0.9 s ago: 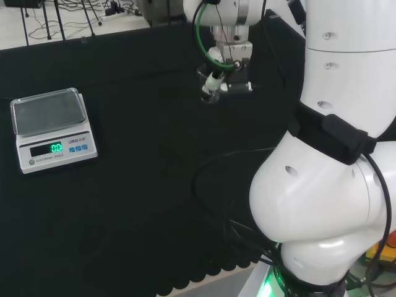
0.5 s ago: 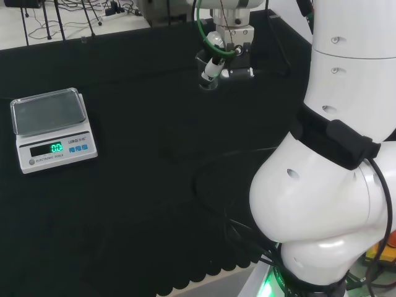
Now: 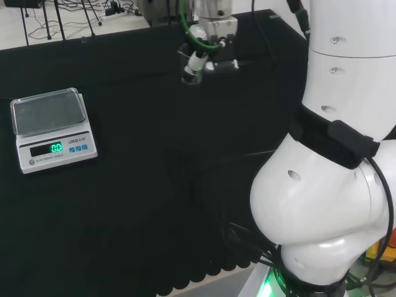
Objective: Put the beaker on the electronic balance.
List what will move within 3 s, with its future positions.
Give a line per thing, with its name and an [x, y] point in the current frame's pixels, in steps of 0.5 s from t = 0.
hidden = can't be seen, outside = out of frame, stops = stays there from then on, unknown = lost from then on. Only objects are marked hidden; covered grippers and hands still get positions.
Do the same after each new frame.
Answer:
clear glass beaker: [191, 64] [146, 62] [96, 73] [65, 85] [53, 96] [50, 101] [51, 104]
robot's hand: [189, 66] [144, 64] [94, 67] [56, 92] [48, 97] [44, 102] [47, 108]

